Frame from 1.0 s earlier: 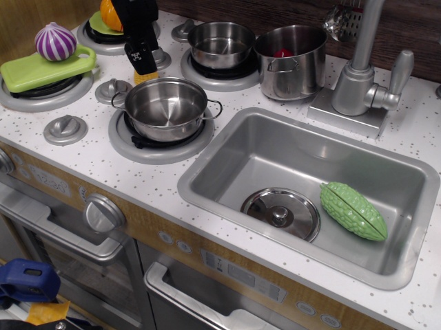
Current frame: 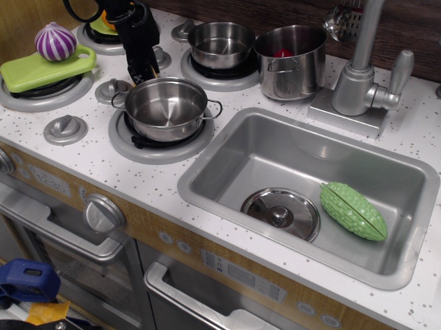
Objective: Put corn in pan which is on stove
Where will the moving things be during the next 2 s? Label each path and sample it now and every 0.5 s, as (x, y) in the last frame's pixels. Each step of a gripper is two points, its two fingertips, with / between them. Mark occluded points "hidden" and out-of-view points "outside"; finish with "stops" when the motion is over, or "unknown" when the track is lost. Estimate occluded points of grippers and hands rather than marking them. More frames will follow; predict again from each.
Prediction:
yellow toy corn piece: (146, 78) (132, 45) (129, 25) (143, 51) (156, 71)
black robot gripper: (146, 88)/(147, 72) (137, 58)/(137, 42) (139, 38)/(135, 23) (155, 63)/(149, 49) (167, 83)/(161, 68)

